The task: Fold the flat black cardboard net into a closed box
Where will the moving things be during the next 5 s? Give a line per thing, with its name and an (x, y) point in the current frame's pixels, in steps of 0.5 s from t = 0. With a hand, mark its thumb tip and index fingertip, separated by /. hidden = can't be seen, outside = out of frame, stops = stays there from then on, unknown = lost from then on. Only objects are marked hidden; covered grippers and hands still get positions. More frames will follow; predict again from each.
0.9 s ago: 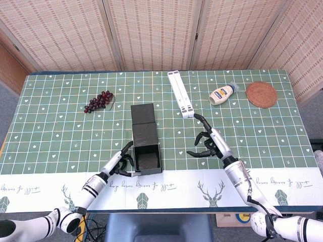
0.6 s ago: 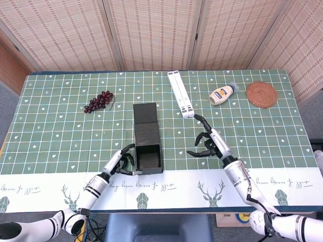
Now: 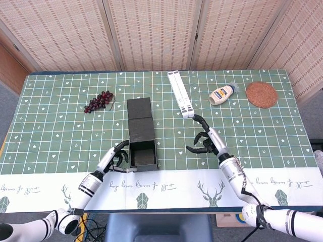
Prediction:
black cardboard box: (142, 135) (144, 137) (153, 145) (152, 155) (147, 157) (142, 157) (139, 158) (138, 156) (137, 153) (136, 150) (137, 153)
left robot hand: (136, 170)/(129, 142) (134, 176)/(129, 144) (141, 186)/(138, 152) (140, 175)/(139, 145) (135, 168)/(134, 140) (131, 165)/(129, 137) (128, 167)/(124, 135) (123, 167)/(116, 134) (116, 166)/(108, 132) (111, 165)/(103, 131) (106, 163)/(97, 128)
right robot hand: (186, 147)/(193, 117) (171, 143)/(178, 117) (161, 138)/(166, 114) (145, 143)/(149, 111) (141, 153)/(137, 116) (142, 159)/(130, 125) (144, 161)/(127, 130) (146, 161)/(128, 135) (147, 160)/(131, 141) (147, 158)/(135, 146) (157, 155)/(147, 141)

